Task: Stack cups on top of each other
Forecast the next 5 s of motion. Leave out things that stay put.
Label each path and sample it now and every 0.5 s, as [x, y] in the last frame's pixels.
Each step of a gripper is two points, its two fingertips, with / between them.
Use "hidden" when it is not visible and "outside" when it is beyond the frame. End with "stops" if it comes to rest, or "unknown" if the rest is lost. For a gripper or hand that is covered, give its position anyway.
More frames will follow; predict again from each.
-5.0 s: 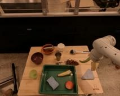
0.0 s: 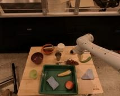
robot's right gripper: [79, 60]/[73, 50] [76, 58]/[69, 49] [72, 58]/[65, 48] [70, 58]/[63, 49] [69, 57]/[61, 49] [67, 57]/[59, 49] [65, 57]/[57, 49] [64, 58]/[56, 50] [63, 59]/[55, 51] [62, 59]/[55, 51] [62, 59]/[54, 51]

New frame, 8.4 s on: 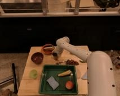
small metal cup: [55, 56] [55, 56] [55, 55] [54, 54] [53, 53] [52, 53] [51, 52] [50, 52] [48, 51] [47, 51] [47, 51]
robot's right gripper: [56, 55]/[55, 55] [55, 55]/[55, 54] [55, 54]/[55, 54] [54, 53]/[54, 52] [53, 52]/[52, 51] [52, 51]/[51, 50] [50, 51]/[49, 50] [48, 50]/[48, 50] [48, 50]/[47, 49] stops

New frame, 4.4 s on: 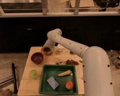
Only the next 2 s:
small metal cup: [47, 51] [47, 51] [47, 50] [43, 52] [41, 53]
robot's right gripper: [47, 49]/[47, 49] [47, 49]/[46, 49] [47, 49]/[46, 49] [44, 49]/[43, 49] [38, 53]/[37, 53]

